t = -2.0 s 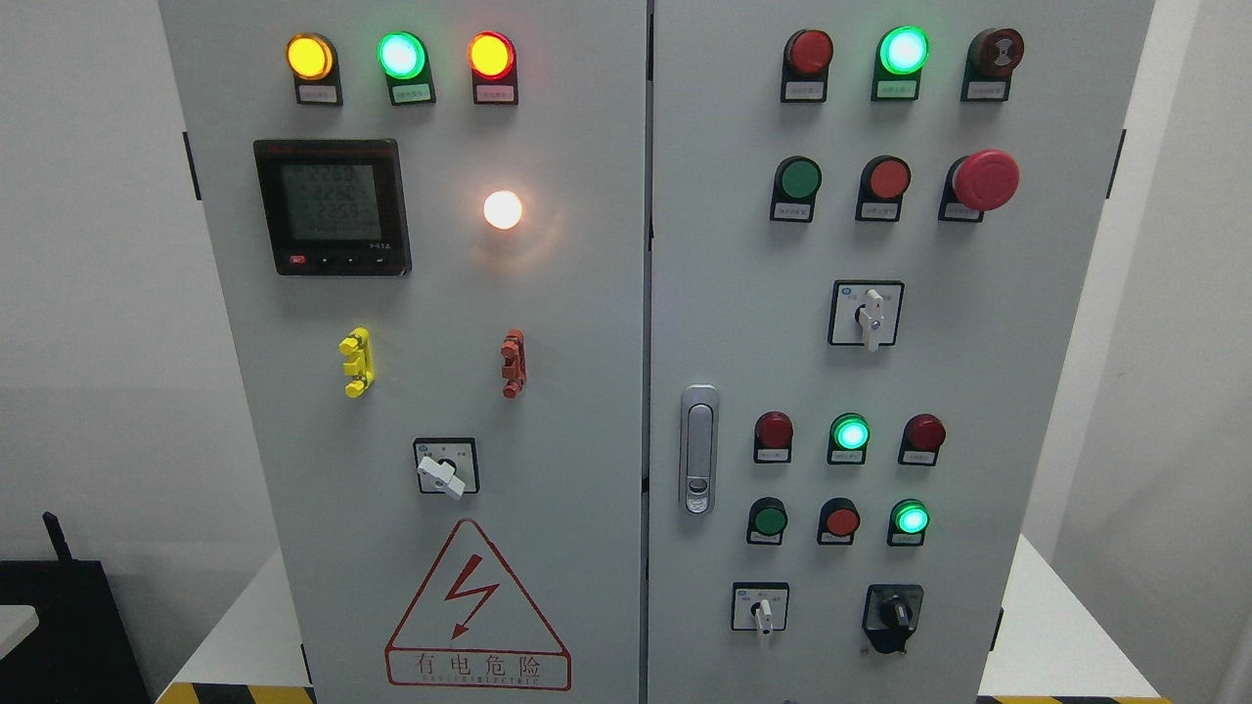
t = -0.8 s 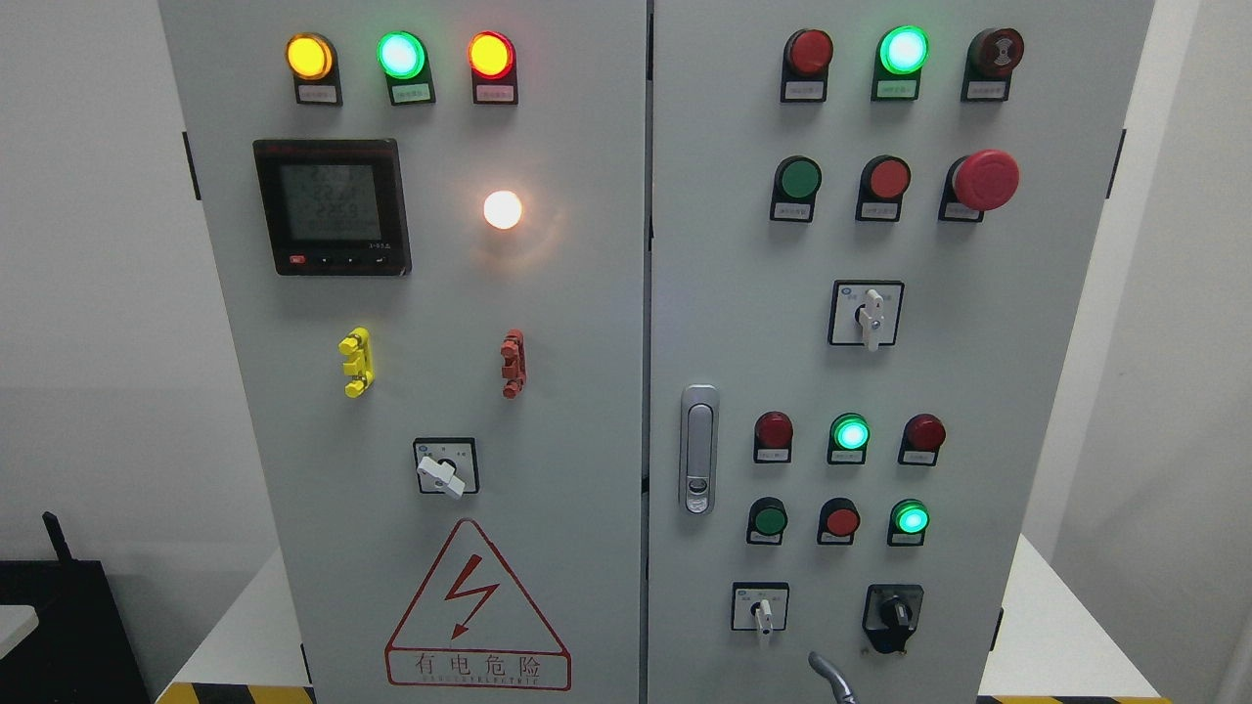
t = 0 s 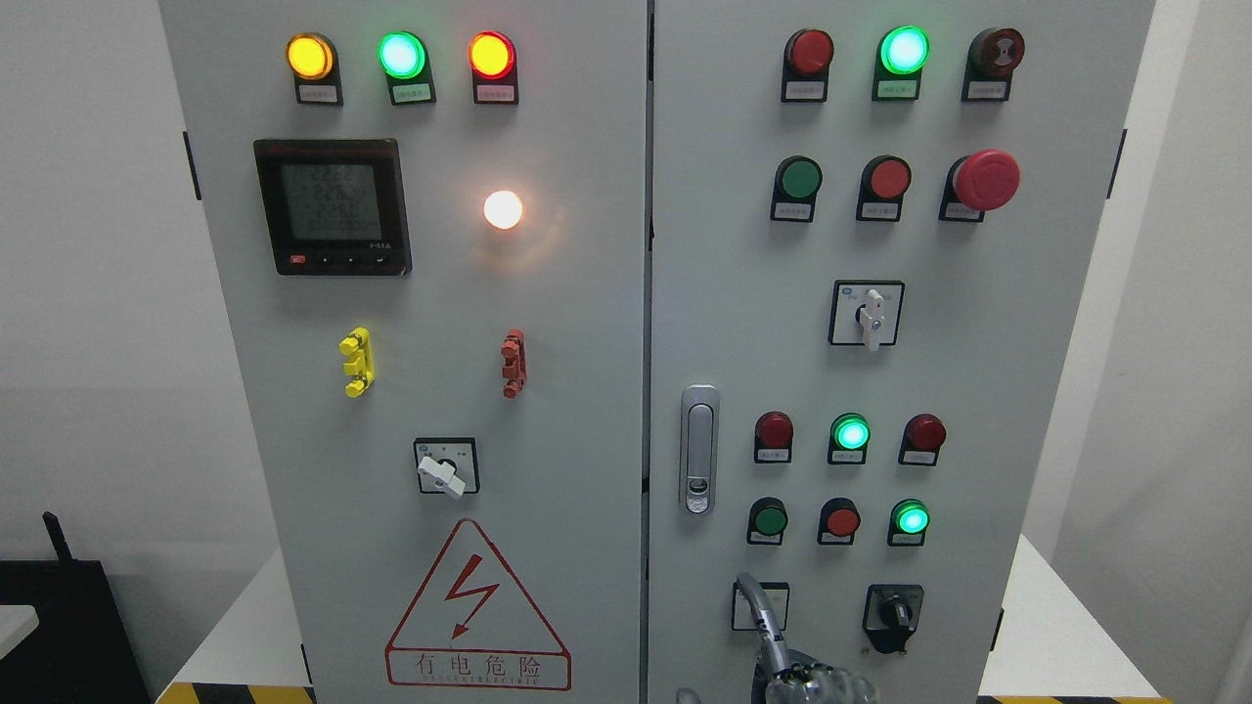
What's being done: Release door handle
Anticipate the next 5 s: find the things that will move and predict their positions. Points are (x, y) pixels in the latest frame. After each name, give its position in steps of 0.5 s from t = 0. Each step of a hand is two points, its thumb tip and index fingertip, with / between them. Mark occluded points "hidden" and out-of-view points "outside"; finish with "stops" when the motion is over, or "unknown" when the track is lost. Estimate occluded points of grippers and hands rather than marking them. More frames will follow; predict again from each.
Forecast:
grey five-fingered robot hand: (683, 692)/(741, 579) (660, 663)/(707, 552) (650, 645)/(689, 536) (652, 627)/(691, 519) (656, 616)/(694, 509) stops

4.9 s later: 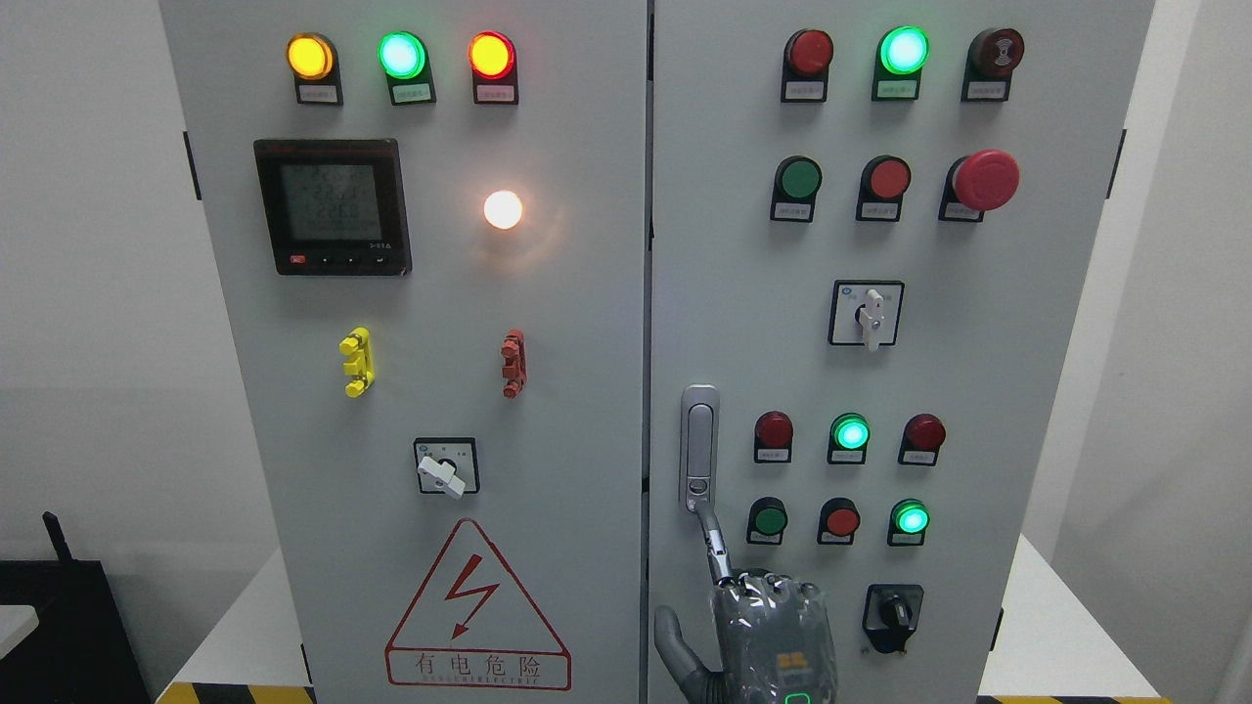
grey five-fingered robot hand: (663, 610)/(698, 505) (661, 610)/(698, 505) (661, 612)/(697, 505) (661, 614)/(696, 505) (662, 612)/(698, 502) (663, 609)/(699, 499) (663, 606)/(700, 498) (664, 606)/(700, 510) (671, 602)/(698, 553) (666, 578)/(714, 576) (663, 549)/(726, 580)

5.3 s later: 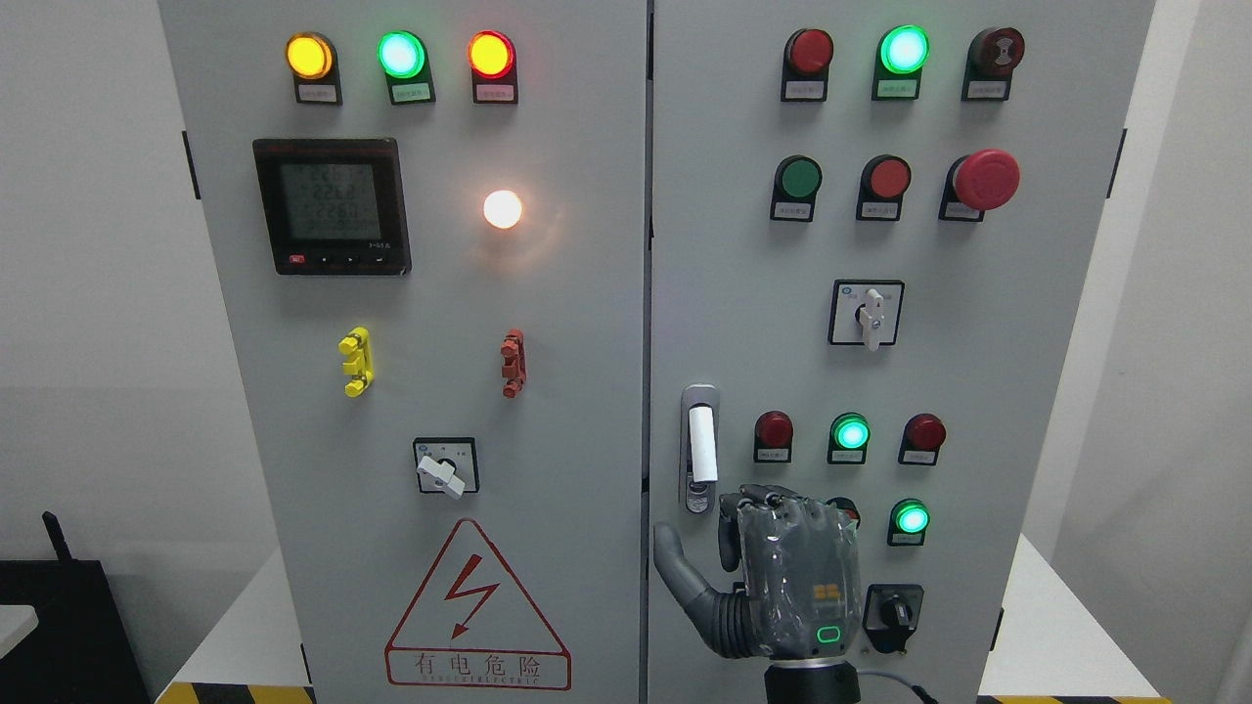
grey five-fingered robot hand: (663, 526)/(730, 563) (659, 501)/(726, 536) (665, 492)/(728, 528) (671, 483)/(730, 520) (679, 478)/(736, 520) (683, 477)/(740, 520) (688, 476)/(744, 521) (693, 475)/(748, 523) (698, 473)/(753, 525) (704, 474)/(759, 527) (709, 475)/(762, 528)

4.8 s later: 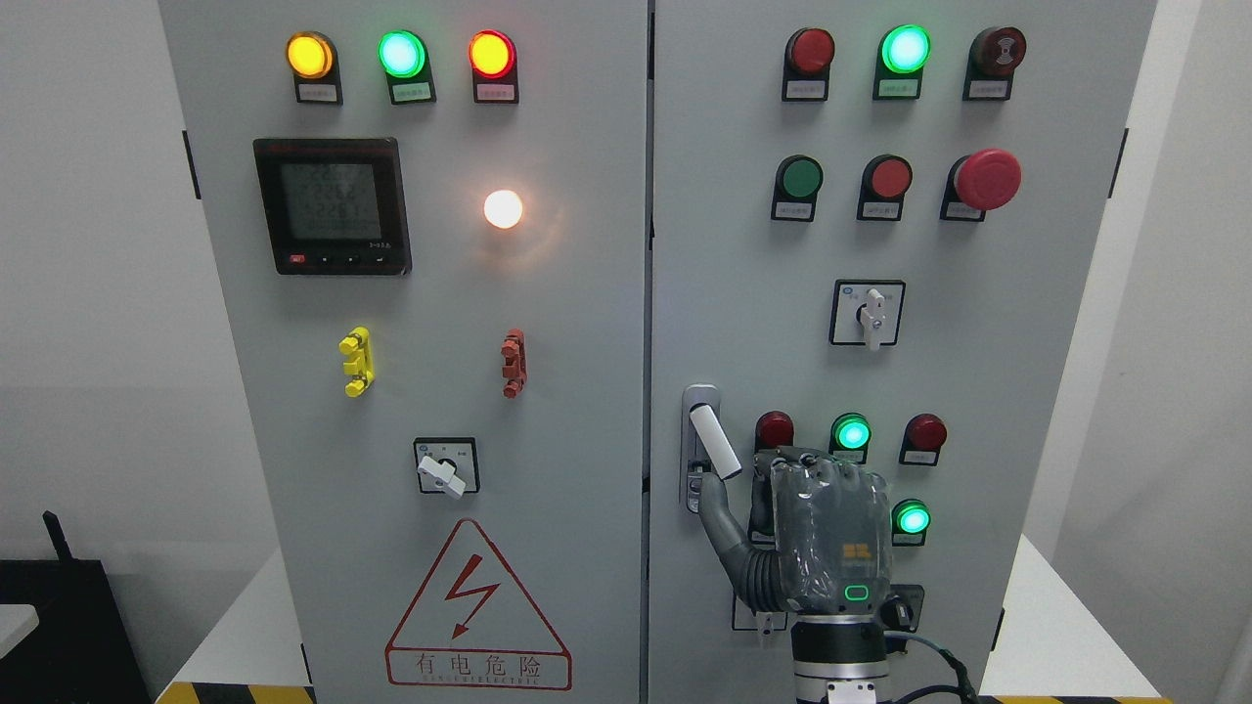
grey five-fingered robot hand: (708, 475)/(761, 528) (710, 475)/(763, 528) (716, 471)/(764, 525) (721, 469)/(768, 522) (727, 467)/(774, 518) (733, 466)/(780, 514) (738, 463)/(785, 509) (742, 459)/(790, 503) (746, 453)/(795, 496) (750, 448)/(799, 488) (753, 458)/(801, 500)

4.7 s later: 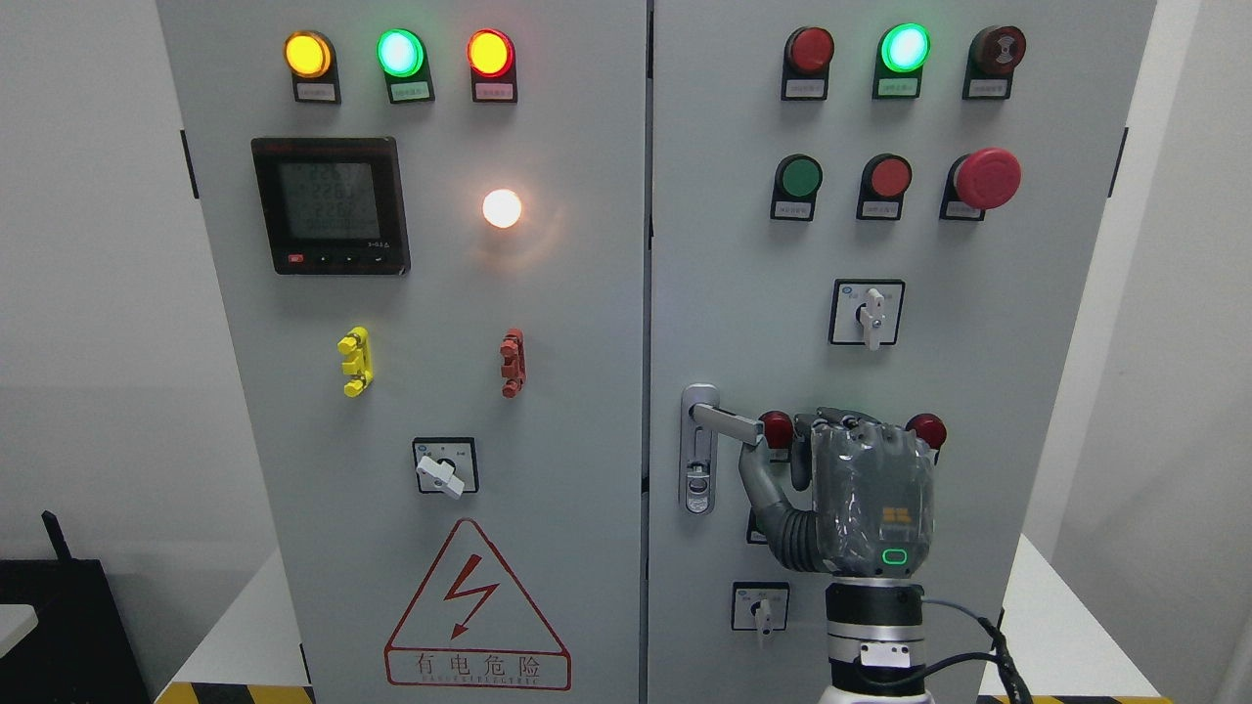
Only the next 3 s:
grey five-fingered robot hand: (751, 446)/(800, 485) (754, 467)/(801, 511) (757, 488)/(802, 538) (762, 503)/(803, 536) (771, 509)/(804, 491) (771, 527)/(826, 433) (774, 535)/(844, 417)

